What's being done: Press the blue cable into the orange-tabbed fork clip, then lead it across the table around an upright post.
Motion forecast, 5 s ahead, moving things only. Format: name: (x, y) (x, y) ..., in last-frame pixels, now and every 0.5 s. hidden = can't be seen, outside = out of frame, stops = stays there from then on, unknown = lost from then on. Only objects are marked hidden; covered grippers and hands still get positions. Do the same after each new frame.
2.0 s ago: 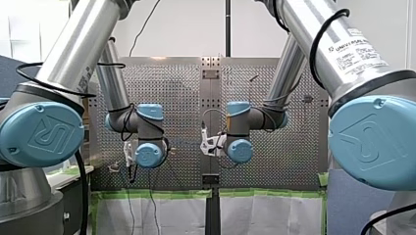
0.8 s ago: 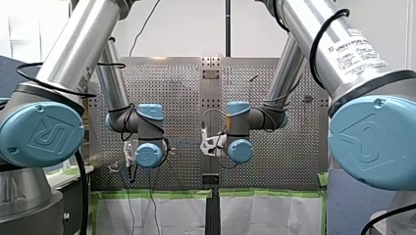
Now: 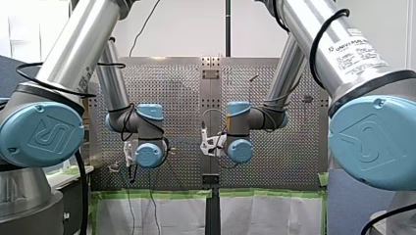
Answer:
blue cable: (151, 190) (151, 190) (151, 190) (151, 190) (150, 190) (148, 192) (147, 192) (147, 192) (146, 186) (140, 182) (140, 186)
robot's left gripper: (163, 143) (163, 143) (163, 143) (163, 143) (164, 143) (164, 143) (162, 144) (162, 144) (160, 135) (150, 133) (152, 139)
robot's right gripper: (223, 138) (223, 138) (223, 138) (223, 138) (223, 139) (222, 152) (222, 152) (222, 152) (218, 144) (211, 129) (211, 141)

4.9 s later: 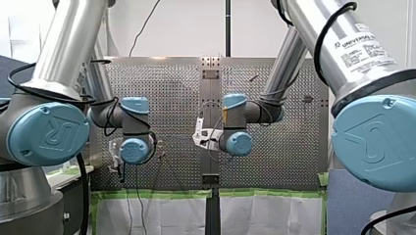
blue cable: (138, 185) (144, 188) (136, 192) (132, 193) (131, 192) (132, 192) (134, 192) (136, 194) stops
robot's left gripper: (151, 138) (153, 143) (149, 155) (141, 162) (141, 160) (146, 159) (148, 159) (149, 165) (147, 167) (148, 163) (150, 160)
robot's right gripper: (211, 137) (216, 149) (218, 154) (221, 152) (222, 152) (223, 161) (225, 171) stops

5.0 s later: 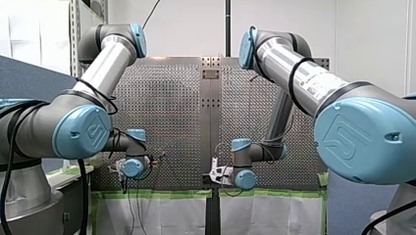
robot's right gripper: (227, 172) (232, 177) (232, 174) (237, 169) (244, 165) (245, 168) (242, 165) stops

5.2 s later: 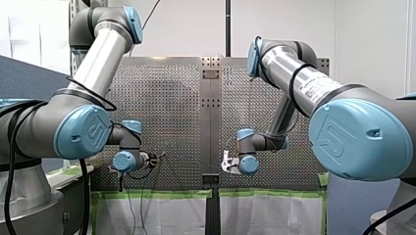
robot's left gripper: (154, 160) (151, 160) (152, 161) (162, 159) (174, 154) (174, 156) (175, 154) (173, 157) (174, 157) (170, 157) (173, 154)

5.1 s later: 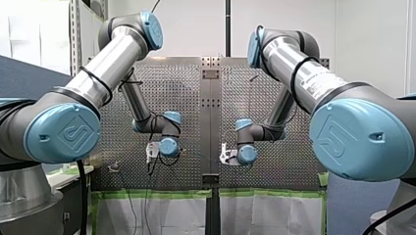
blue cable: (147, 187) (153, 178) (157, 169) (158, 164) (160, 160) (161, 157) (162, 155) (164, 153) stops
robot's left gripper: (175, 152) (181, 138) (185, 118) (184, 96) (185, 74) (191, 62) (200, 61) (209, 61) (219, 64) (227, 70) (230, 65)
robot's right gripper: (240, 160) (237, 144) (233, 122) (231, 97) (232, 68) (245, 44) (259, 37) (272, 46) (279, 54) (287, 56) (290, 65)

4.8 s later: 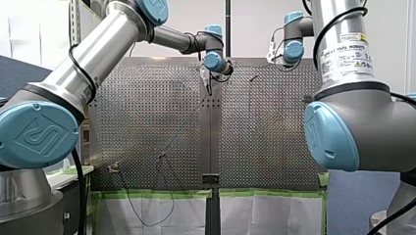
blue cable: (166, 150) (166, 151) (166, 151) (169, 148) (177, 142) (183, 139) (190, 131) (196, 126) (202, 120) (207, 117) (209, 116)
robot's left gripper: (230, 69) (234, 77) (234, 87) (233, 87) (234, 87) (234, 87) (231, 87) (229, 88) (229, 90) (230, 94) (230, 94)
robot's right gripper: (289, 62) (292, 69) (291, 83) (288, 107) (291, 120) (296, 130) (304, 149) (318, 165) (325, 167) (321, 170) (321, 179)

